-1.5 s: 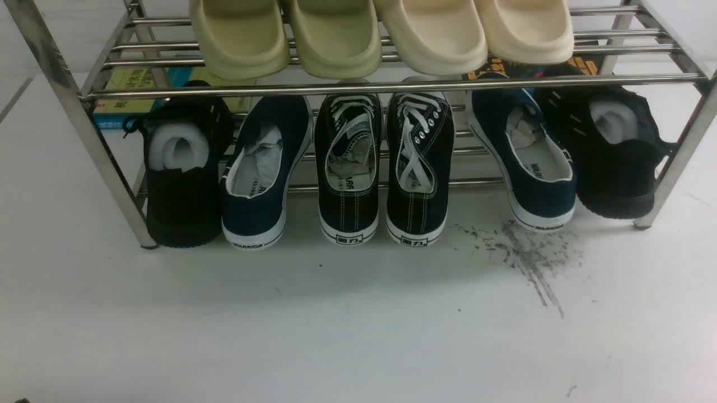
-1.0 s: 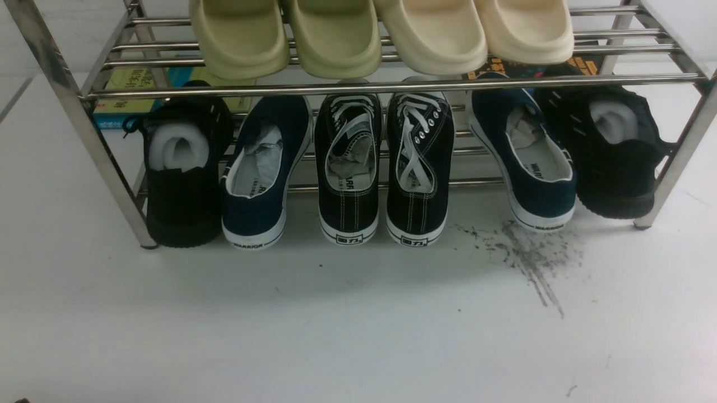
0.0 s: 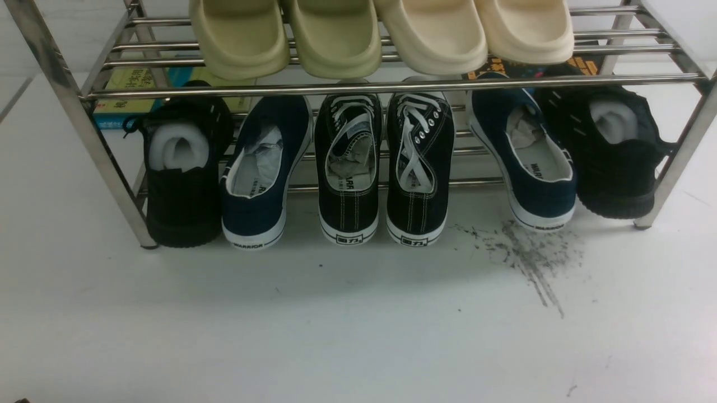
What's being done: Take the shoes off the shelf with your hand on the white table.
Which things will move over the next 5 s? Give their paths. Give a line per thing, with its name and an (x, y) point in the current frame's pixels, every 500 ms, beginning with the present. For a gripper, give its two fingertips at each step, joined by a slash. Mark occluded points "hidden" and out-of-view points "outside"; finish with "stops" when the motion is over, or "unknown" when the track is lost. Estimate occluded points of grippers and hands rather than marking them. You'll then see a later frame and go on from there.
black knit sneaker: (603, 148) (603, 148) (603, 148) (603, 148) (603, 148) (603, 148) (612, 146) (657, 142) (682, 190) (605, 365) (495, 344)
robot's right gripper: outside outside outside outside (590, 144)/(633, 129) (578, 147)/(622, 132) (603, 141)/(608, 140) (697, 123)/(699, 123) outside outside (489, 365)/(492, 364)

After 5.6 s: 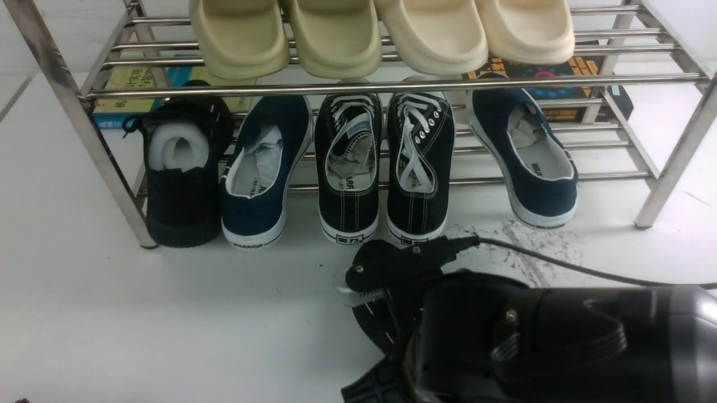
black knit sneaker: (423, 351) (437, 329) (433, 330) stops
robot's left gripper: outside outside outside outside outside outside/(37, 400) (93, 393)/(83, 372) outside (85, 229)/(102, 223) (129, 170)/(186, 164) (128, 171)/(182, 159)
robot's right gripper: (420, 374)/(423, 373) (455, 366)/(460, 366) (423, 368)/(433, 368) (361, 343)/(421, 331) (564, 230)/(572, 225) (668, 278)/(668, 278) (698, 261)/(699, 261) (698, 262)/(699, 261) (704, 268)/(705, 266) (704, 268)/(706, 266) (706, 263)/(708, 261)

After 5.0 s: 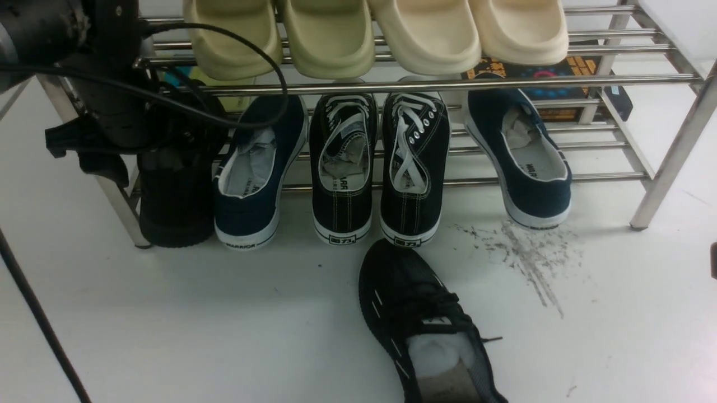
black knit sneaker: (179, 168) (178, 171) (148, 179) (114, 178) (98, 187) (140, 264) (205, 378) (232, 383) (262, 356) (273, 349) (273, 349)
robot's left gripper: (128, 171)/(182, 159) (148, 185)/(164, 182) (112, 163)/(113, 163) (62, 115)/(63, 115) outside (72, 306)/(74, 304) outside outside outside (297, 353)/(319, 336) (101, 348)/(102, 348)
robot's right gripper: (706, 263)/(708, 261) (705, 264)/(709, 260) (705, 263)/(710, 258) (704, 264)/(711, 258) (704, 265)/(712, 257) outside outside outside outside outside outside

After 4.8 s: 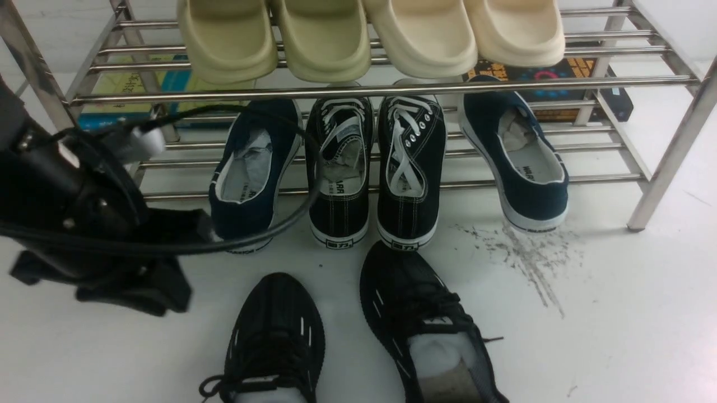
black knit sneaker: (273, 349) (273, 349) (301, 334) stops
robot's left gripper: (187, 301)/(206, 297) outside (253, 372)/(253, 372) (218, 368)/(219, 368) (111, 263)/(114, 263) (106, 251)/(125, 248) (97, 252)/(134, 247) (97, 253)/(134, 246) (91, 250)/(129, 243) stops
robot's right gripper: outside outside outside outside outside (611, 237)/(611, 237) (542, 198)/(558, 193) (481, 185)/(523, 167) (582, 167)/(599, 159) (657, 221)/(657, 221) (640, 225)/(641, 225)

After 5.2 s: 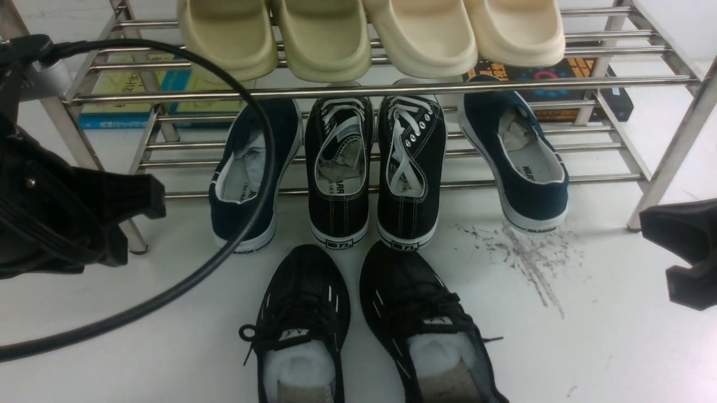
robot's left gripper: (89, 249)/(127, 242) (67, 237)/(106, 232) (64, 232)/(95, 228) (57, 219)/(59, 219) outside outside outside outside (36, 354)/(41, 353) outside outside
robot's right gripper: (640, 225)/(641, 225) (710, 257)/(711, 257) outside outside outside outside outside stops

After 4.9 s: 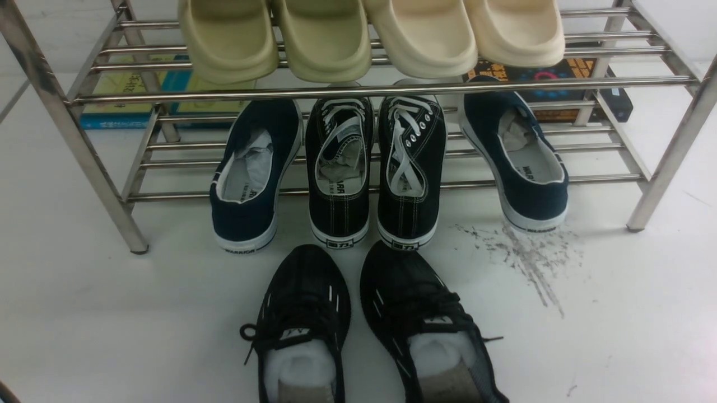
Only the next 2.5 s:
robot's left gripper: outside (127, 394)/(135, 394) outside outside stops

